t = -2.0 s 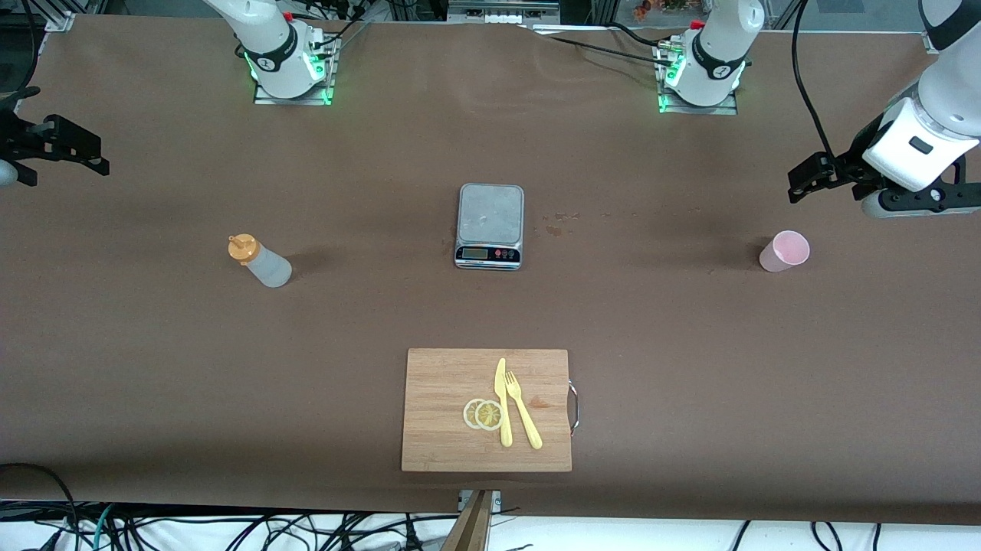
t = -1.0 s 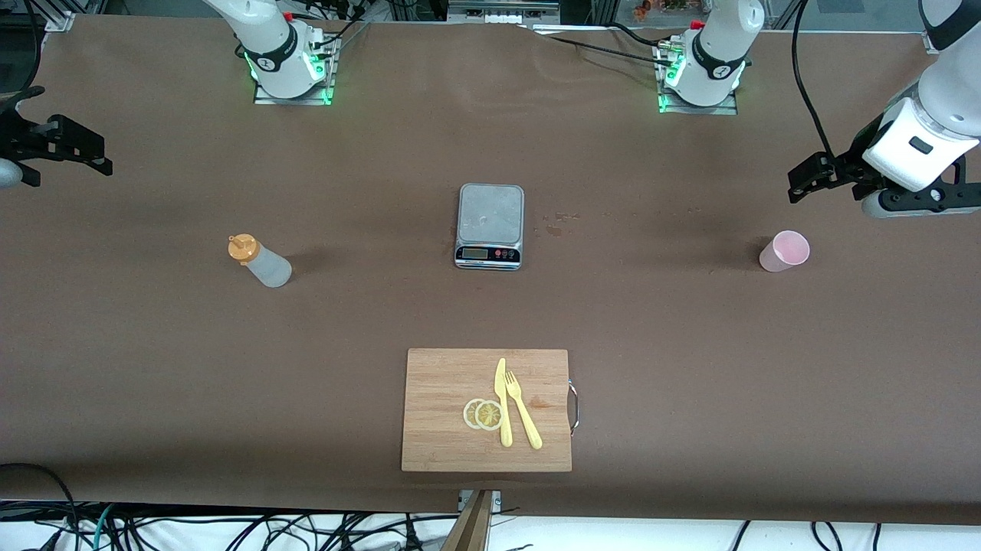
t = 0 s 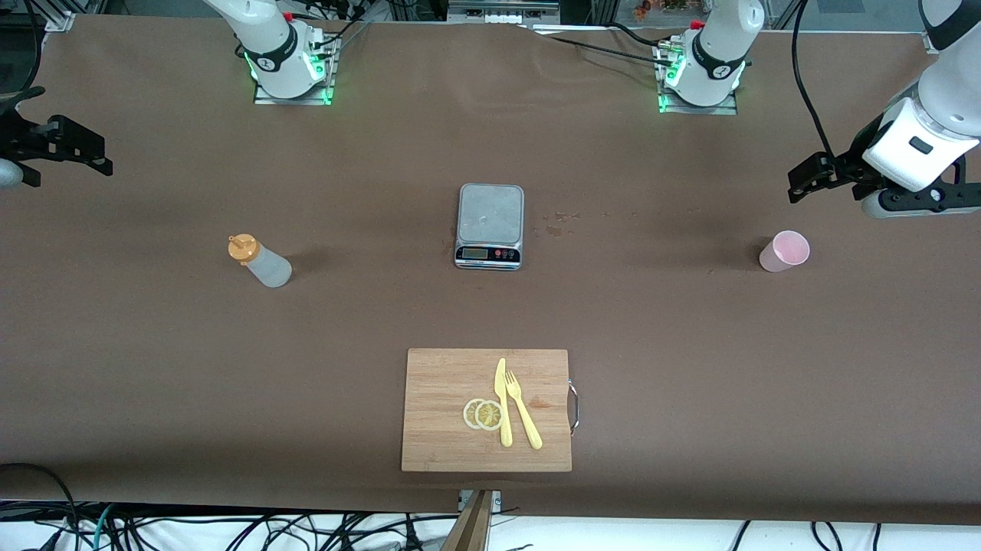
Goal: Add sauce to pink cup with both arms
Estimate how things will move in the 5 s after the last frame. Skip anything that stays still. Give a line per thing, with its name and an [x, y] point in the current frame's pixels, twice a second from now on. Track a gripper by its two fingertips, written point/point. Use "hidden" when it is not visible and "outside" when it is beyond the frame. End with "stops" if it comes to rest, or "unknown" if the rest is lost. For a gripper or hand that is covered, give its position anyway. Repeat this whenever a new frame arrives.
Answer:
pink cup: [785, 251] [785, 251] [785, 251] [785, 251] [785, 251] [785, 251] [789, 254] [777, 257] [702, 246] [613, 230] hidden
robot's left gripper: [793, 196]/[852, 193] [793, 196]/[852, 193] [793, 212]/[849, 207] [827, 240]/[879, 244] [821, 250]/[865, 256] [791, 258]/[827, 263] [801, 263]/[807, 264] [802, 260]/[804, 260] [718, 249]/[720, 249] [570, 219]/[572, 219] [514, 216]/[516, 215]

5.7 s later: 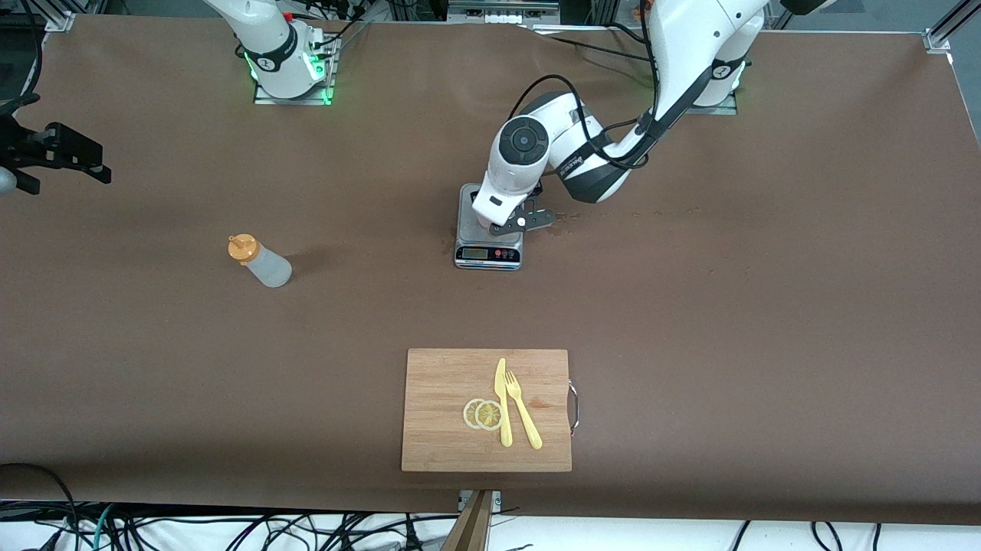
robot's left gripper: [491, 206]/[514, 201] [498, 181]/[541, 171] [580, 165]/[632, 150] [706, 193]/[765, 186] [786, 186]/[846, 183] [796, 174]/[858, 172] stops
robot's right gripper: [39, 187]/[106, 177] [20, 188]/[86, 181] [34, 183]/[99, 175] [59, 201]/[116, 173] [120, 232]/[152, 187] [162, 259]/[173, 211] [202, 278]/[202, 233] [228, 283]/[225, 242] [245, 281]/[241, 241] [255, 281]/[250, 242] [260, 282]/[256, 243]

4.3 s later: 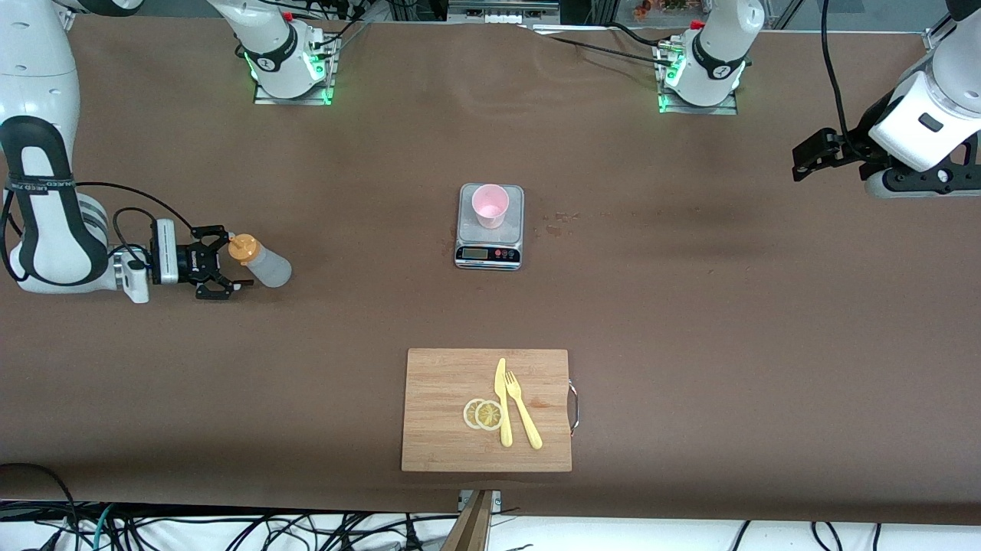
sauce bottle with orange cap: [261, 262] [261, 263] [262, 264] [263, 268] [264, 277] [286, 275] [326, 257] [366, 239] [405, 220] [414, 205] [411, 201]
robot's right gripper: [253, 280]/[248, 241] [257, 282]/[253, 243] [264, 281]/[260, 245] [267, 272]/[265, 254] [268, 283]/[267, 267] [288, 284]/[287, 267] [333, 268]/[333, 250] [377, 247]/[378, 230] [408, 232]/[410, 216] [413, 210]/[414, 194] [408, 208]/[409, 191]

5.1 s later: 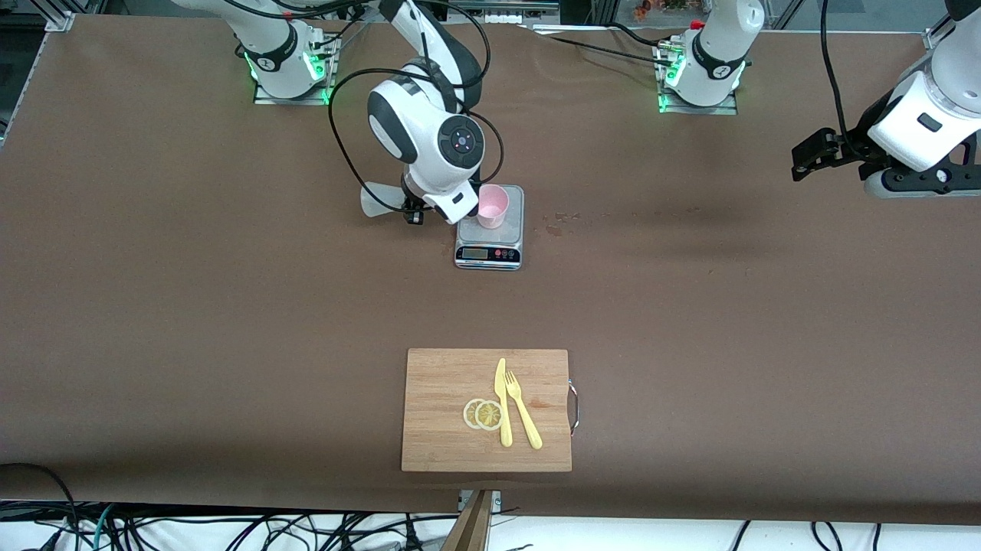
sauce bottle with orange cap: [409, 201] [412, 201] [415, 201] [412, 202] [390, 208] [368, 215] [309, 222] [252, 231] [233, 242] [253, 252] [261, 254]
robot's right gripper: [405, 208]/[406, 192] [410, 210]/[411, 194] [411, 207]/[412, 191] [411, 206]/[412, 191] [410, 207]/[411, 192] [375, 222]/[377, 205] [291, 230]/[293, 212] [249, 239]/[249, 221] [233, 249]/[230, 233] [262, 257]/[259, 243] [267, 260]/[263, 243]

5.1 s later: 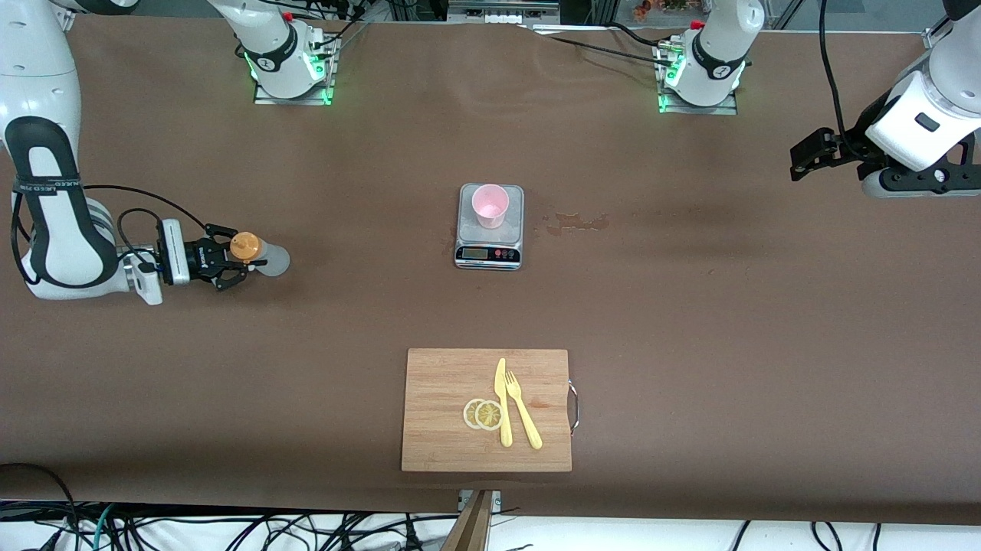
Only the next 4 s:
robot's left gripper: [795, 174]/[857, 173] [793, 173]/[854, 172] [790, 173]/[852, 172] [791, 173]/[852, 172] [786, 163]/[847, 162] [758, 130]/[817, 135] [772, 108]/[831, 116] [825, 126]/[890, 130] [827, 146]/[893, 150]
robot's right gripper: [266, 261]/[262, 243] [255, 276]/[247, 236] [236, 269]/[227, 231] [200, 263]/[190, 224] [141, 253]/[137, 206] [97, 227]/[117, 178] [76, 206]/[124, 170] [76, 191]/[136, 172] [83, 168]/[147, 158]

